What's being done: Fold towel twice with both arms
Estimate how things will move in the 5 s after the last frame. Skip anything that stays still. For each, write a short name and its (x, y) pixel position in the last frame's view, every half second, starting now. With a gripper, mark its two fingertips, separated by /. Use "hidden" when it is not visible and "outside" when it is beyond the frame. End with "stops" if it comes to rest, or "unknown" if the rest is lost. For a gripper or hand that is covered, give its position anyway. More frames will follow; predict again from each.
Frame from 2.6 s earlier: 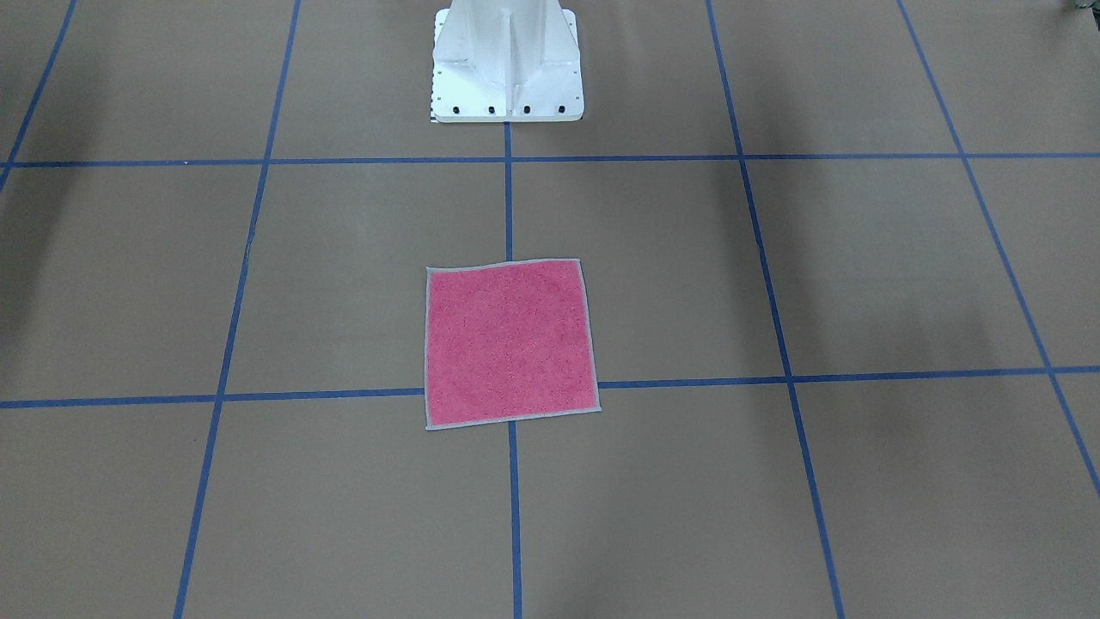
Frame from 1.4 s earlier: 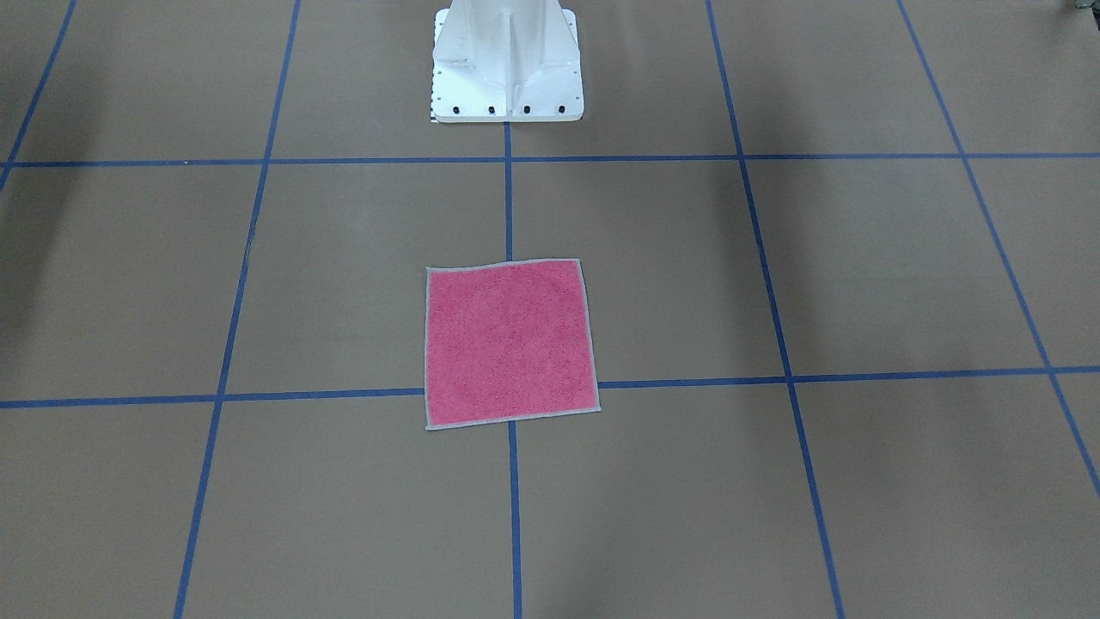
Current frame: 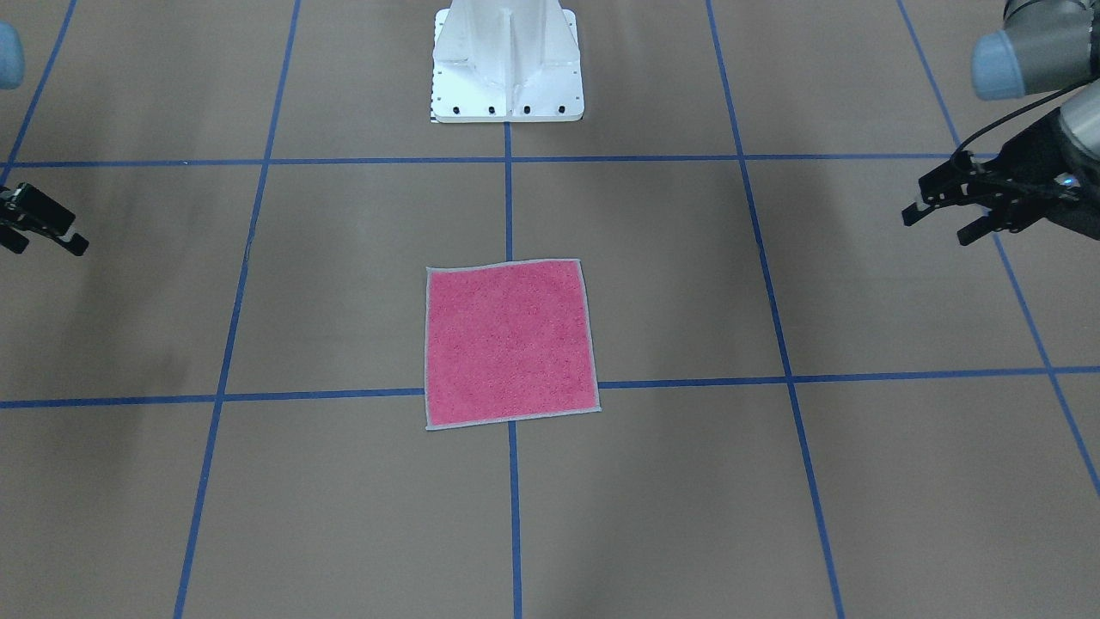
robot's left gripper: (963, 241)/(911, 221) (820, 259)/(767, 247) (725, 252)/(674, 248) (652, 250)/(605, 256) (628, 253)/(582, 262) (627, 252)/(581, 262) (627, 252)/(581, 262) (628, 252)/(582, 261) (619, 243)/(573, 252) (614, 247)/(571, 260) (604, 254)/(564, 270)
robot's right gripper: (83, 247)/(27, 244) (224, 256)/(174, 248) (344, 264)/(296, 247) (420, 269)/(374, 246) (442, 282)/(406, 258) (447, 281)/(421, 261) (444, 277)/(432, 266) (436, 273)/(436, 273) (439, 272)/(439, 272) (436, 276)/(436, 276) (431, 283)/(431, 283)

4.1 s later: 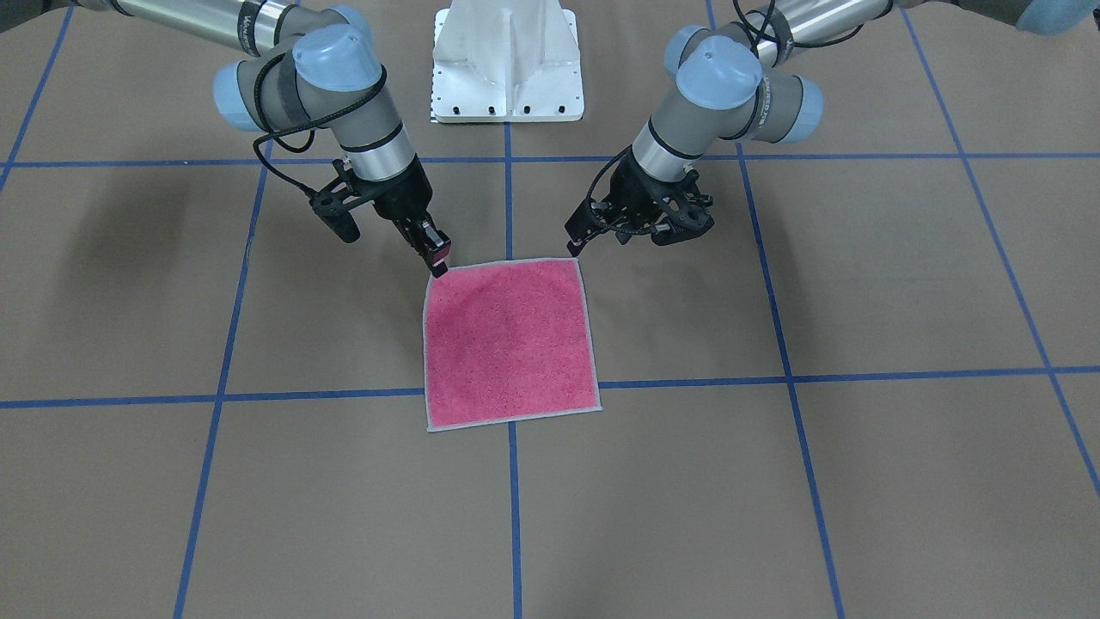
robot's left gripper: (618, 243)/(572, 253) (614, 249)/(572, 263) (596, 256)/(557, 272) (579, 258)/(542, 275) (563, 245)/(524, 261) (547, 233)/(507, 248) (538, 227)/(496, 239) (531, 229)/(489, 242) (539, 248)/(497, 261) (551, 264)/(512, 278) (556, 265)/(520, 278)
robot's right gripper: (439, 272)/(439, 272) (435, 277)/(435, 277) (430, 287)/(430, 286) (423, 297)/(423, 296) (421, 300)/(421, 300) (421, 300)/(421, 300) (423, 302)/(422, 302) (427, 296)/(427, 296) (425, 290)/(425, 290) (417, 290)/(417, 290) (413, 291)/(413, 291)

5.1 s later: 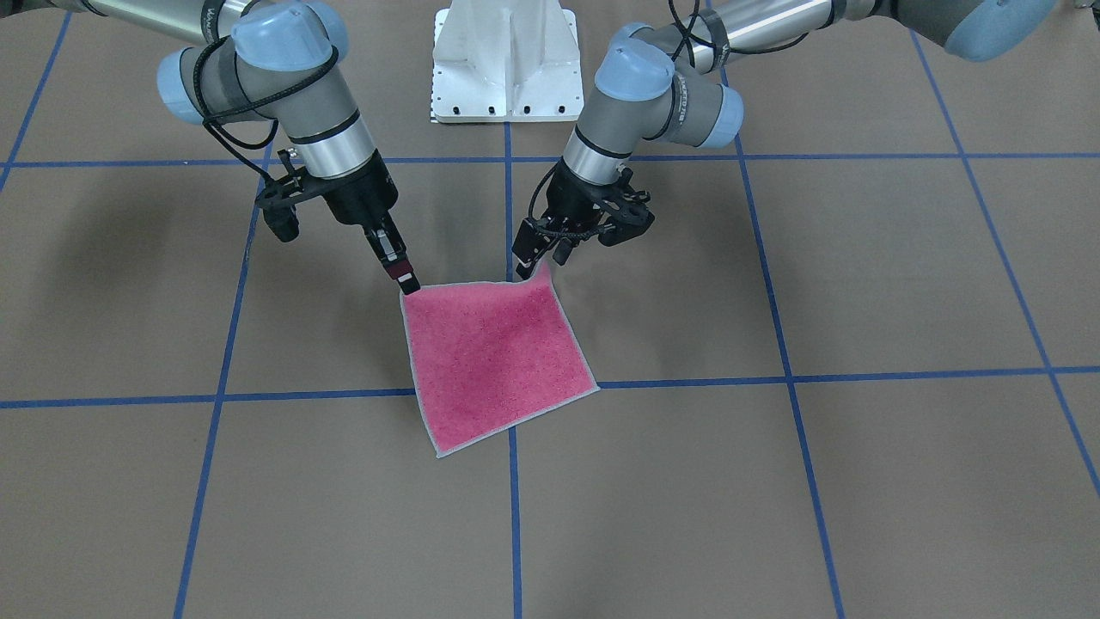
robot's left gripper: (556, 265)/(521, 277) (553, 263)/(520, 274) (557, 262)/(525, 272) (551, 256)/(515, 266) (549, 253)/(510, 263) (548, 250)/(508, 261) (548, 249)/(508, 259) (537, 238)/(492, 242) (517, 232)/(468, 228) (512, 241)/(468, 240) (522, 259)/(483, 260)

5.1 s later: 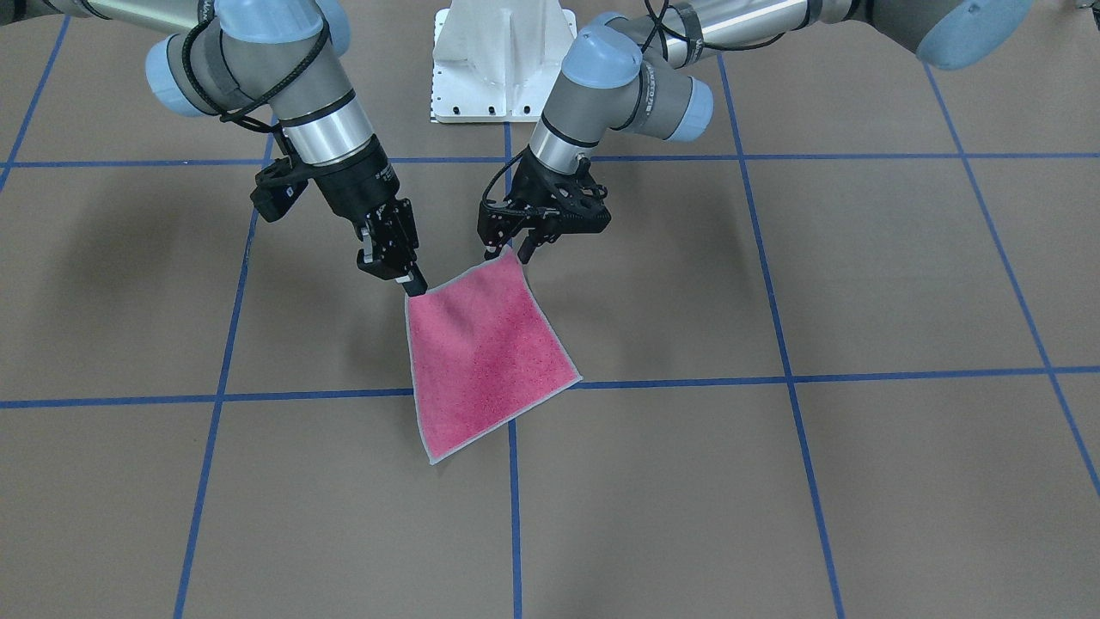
pink and grey towel: (485, 352) (485, 353) (485, 354) (484, 354) (481, 351) (481, 342) (488, 327) (496, 312) (506, 306) stops
robot's left gripper: (521, 262)/(486, 263) (520, 264)/(493, 265) (518, 264)/(497, 265) (512, 261)/(498, 261) (503, 257)/(503, 257) (510, 247)/(510, 247) (520, 242)/(520, 242) (541, 253)/(540, 253) (570, 246)/(570, 245) (571, 245)/(571, 245) (579, 258)/(579, 258)
robot's right gripper: (419, 295)/(419, 295) (419, 295)/(419, 295) (419, 295)/(419, 295) (419, 295)/(419, 295) (417, 296)/(417, 296) (415, 292)/(415, 292) (444, 250)/(444, 250) (450, 231)/(450, 231) (449, 229)/(449, 229) (453, 227)/(453, 227) (449, 235)/(449, 235)

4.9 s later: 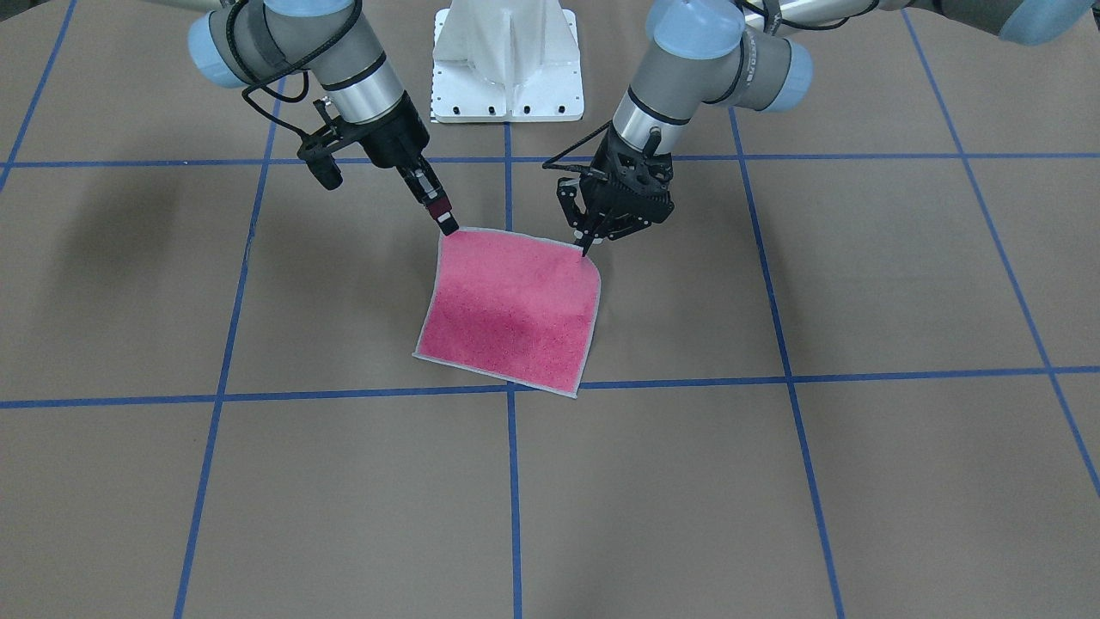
pink and grey towel: (512, 308) (510, 315) (508, 322) (507, 330) (507, 336) (506, 340) stops
robot's left gripper: (577, 253)/(577, 253) (562, 277)/(562, 277) (555, 312)/(555, 312) (560, 332)/(560, 332) (556, 342)/(556, 342) (559, 354)/(558, 354) (561, 367)/(551, 366) (586, 378)/(522, 370) (600, 358)/(535, 348) (647, 333)/(588, 326) (634, 338)/(585, 339)
robot's right gripper: (451, 232)/(451, 232) (442, 247)/(442, 247) (435, 260)/(435, 259) (431, 276)/(431, 276) (437, 291)/(437, 290) (433, 302)/(433, 302) (433, 312)/(426, 302) (429, 327)/(405, 294) (390, 332)/(352, 300) (338, 317)/(283, 295) (278, 304)/(214, 294)

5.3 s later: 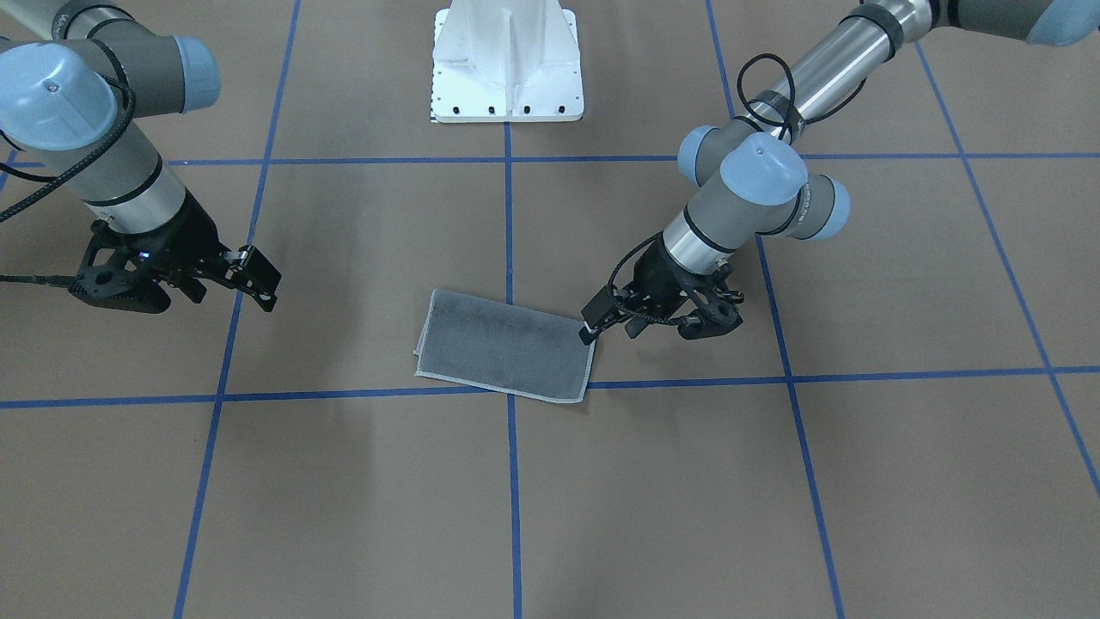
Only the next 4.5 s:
robot's left gripper: (627, 336)/(583, 341) (612, 332)/(579, 338) (608, 329)/(576, 336) (598, 330)/(570, 336) stops

